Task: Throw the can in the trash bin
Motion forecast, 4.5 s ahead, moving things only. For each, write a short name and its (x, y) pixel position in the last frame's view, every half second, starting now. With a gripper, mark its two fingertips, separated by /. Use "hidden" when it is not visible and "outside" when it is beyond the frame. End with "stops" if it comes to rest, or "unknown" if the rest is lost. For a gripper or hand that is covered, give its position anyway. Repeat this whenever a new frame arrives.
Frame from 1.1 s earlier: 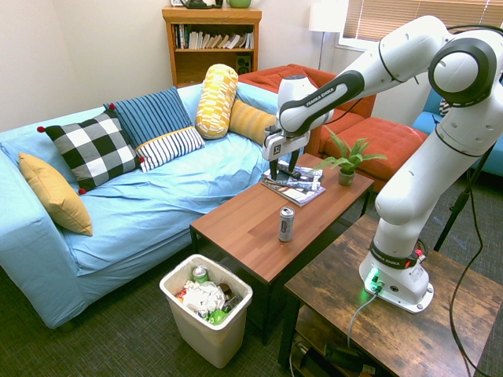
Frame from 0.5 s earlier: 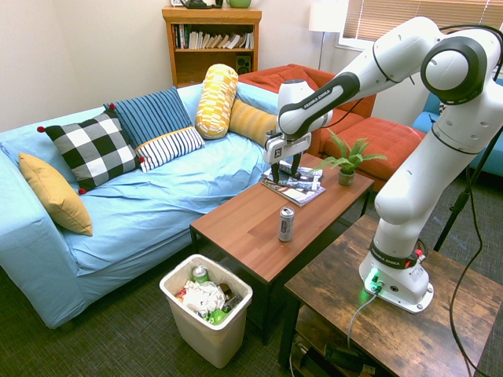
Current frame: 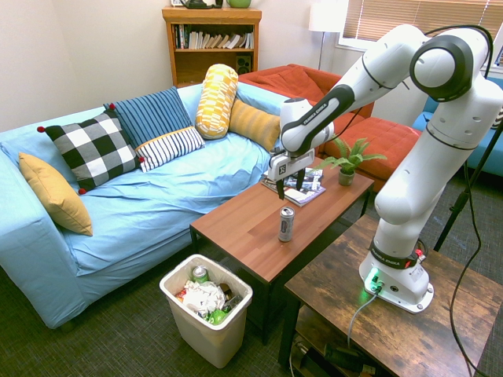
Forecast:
silver drink can: (286, 225) (286, 225) (286, 225) (286, 225) (279, 222) (253, 212) (227, 202) (198, 236) (199, 251) (203, 288)
robot gripper: (281, 199)/(299, 190) (281, 217)/(299, 209) (281, 220)/(298, 212) (281, 222)/(297, 214) (275, 221)/(289, 214) (251, 214)/(263, 207) (226, 207)/(238, 200) (198, 242)/(209, 233) (199, 258)/(209, 247) (200, 262)/(212, 248)

